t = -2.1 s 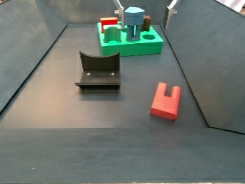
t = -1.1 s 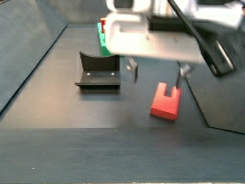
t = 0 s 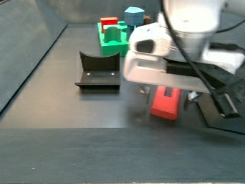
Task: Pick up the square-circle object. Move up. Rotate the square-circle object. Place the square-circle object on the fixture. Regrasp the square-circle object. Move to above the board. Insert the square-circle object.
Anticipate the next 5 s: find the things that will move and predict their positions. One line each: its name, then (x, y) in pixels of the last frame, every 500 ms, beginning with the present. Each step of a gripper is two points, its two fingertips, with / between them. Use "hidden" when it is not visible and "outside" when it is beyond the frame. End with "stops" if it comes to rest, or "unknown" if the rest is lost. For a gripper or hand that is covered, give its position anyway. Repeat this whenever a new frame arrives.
red square-circle two-pronged block: (166, 102) (166, 102) (164, 100) (161, 98) (160, 95) (161, 85) (159, 66) (159, 52) (161, 51) (165, 53) (168, 54)
gripper: (148, 102)/(182, 107) (146, 104)/(179, 110) (154, 108)/(168, 110) (151, 105)/(166, 108) (150, 103)/(165, 105) (151, 93)/(166, 96) (149, 74)/(164, 77) (149, 56)/(163, 59) (150, 56)/(163, 61) (151, 55)/(161, 62) (154, 54)/(159, 62)

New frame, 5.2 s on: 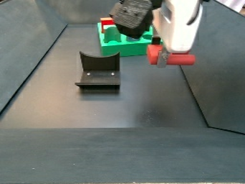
red square-circle two-pronged block: (169, 55) (170, 58) (170, 60) (168, 61) (166, 61) (162, 61) (161, 71) (158, 81) (157, 88) (155, 92) (154, 92)
gripper: (154, 54)/(158, 62) (157, 55)/(156, 62) (159, 55)/(153, 61) (161, 56)/(151, 60) (163, 57)/(150, 59) (163, 58)/(149, 58) (162, 68)/(149, 68) (160, 78)/(147, 78) (158, 84)/(146, 84) (157, 87)/(145, 88) (165, 82)/(138, 82)

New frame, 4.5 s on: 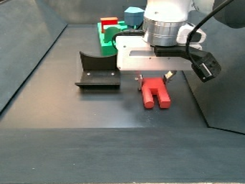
gripper: (157, 87)/(145, 88) (165, 82)/(138, 82) (169, 68)/(139, 68) (170, 60)/(141, 63) (166, 60)/(144, 69) (161, 58)/(148, 72) (156, 57)/(154, 74) (151, 57)/(160, 74) (147, 57)/(165, 73) (143, 59)/(169, 71) (140, 61)/(171, 69)

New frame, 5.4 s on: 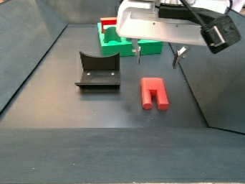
red square-circle two-pronged block: (154, 93) (154, 93) (154, 93) (154, 93) (156, 86) (157, 79) (160, 64) (163, 50) (158, 34) (146, 27) (129, 26)
gripper: (140, 63)/(171, 66) (140, 66)/(171, 67) (139, 77)/(168, 78) (138, 85)/(166, 85) (145, 87)/(157, 87) (147, 75)/(160, 76) (148, 61)/(162, 62) (150, 46)/(165, 47) (150, 28)/(166, 29) (133, 24)/(148, 25) (118, 23)/(132, 25)

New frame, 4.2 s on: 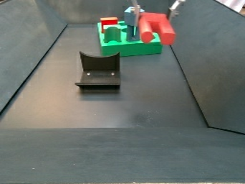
red square-circle two-pronged block: (156, 27) (139, 26) (122, 26) (109, 24) (101, 22) (99, 24) (100, 36) (100, 59) (99, 65) stops
gripper: (144, 26)/(159, 27) (127, 23)/(142, 25) (113, 23)/(127, 25) (101, 19)/(116, 21) (93, 18)/(108, 19) (91, 16)/(106, 17) (93, 28)/(107, 28) (93, 51)/(106, 51) (93, 58)/(105, 58) (85, 56)/(112, 56) (81, 37)/(111, 37)

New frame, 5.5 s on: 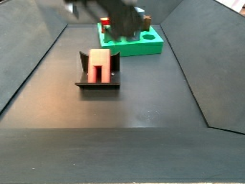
gripper: (78, 13)/(110, 12) (81, 5)/(112, 3) (80, 8)/(112, 4) (80, 9)/(112, 4) (80, 7)/(113, 4) (80, 5)/(114, 3) (80, 9)/(114, 7) (85, 36)/(116, 33) (87, 55)/(116, 53) (87, 62)/(114, 60) (95, 63)/(107, 62)

